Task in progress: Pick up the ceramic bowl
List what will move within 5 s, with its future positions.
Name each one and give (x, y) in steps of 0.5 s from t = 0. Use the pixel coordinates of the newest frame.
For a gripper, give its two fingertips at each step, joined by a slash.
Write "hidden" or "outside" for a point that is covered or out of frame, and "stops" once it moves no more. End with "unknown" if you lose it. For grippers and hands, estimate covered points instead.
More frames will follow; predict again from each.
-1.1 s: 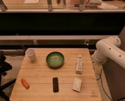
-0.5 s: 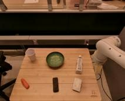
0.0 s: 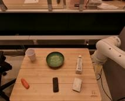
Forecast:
robot's right gripper: (96, 73)/(93, 59) (96, 73)/(93, 59) (96, 72)/(92, 58) (89, 69)/(85, 55) (85, 65)/(79, 53) (83, 64)/(76, 52) (80, 63)/(72, 52) (79, 63)/(71, 53) (76, 63)/(68, 54) (74, 63)/(65, 55) (73, 64)/(64, 57)

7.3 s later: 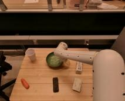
green ceramic bowl: (55, 60) (55, 60) (55, 60) (56, 59) (56, 58) (56, 57) (55, 57) stops
robot's right gripper: (69, 65)/(60, 59) (69, 65)/(59, 59) (67, 64)/(60, 60) (65, 63)/(63, 61) (64, 60)/(64, 60) (63, 60)/(63, 60) (63, 60)/(62, 59) (63, 59)/(62, 59) (63, 59)/(62, 59) stops

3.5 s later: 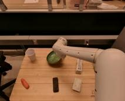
robot's right gripper: (63, 59)/(62, 59) (63, 59)/(62, 59) (63, 59)/(62, 58) (62, 58)/(62, 58) (62, 58)/(62, 58) (62, 57)/(62, 57) (62, 57)/(62, 57) (62, 57)/(62, 57) stops

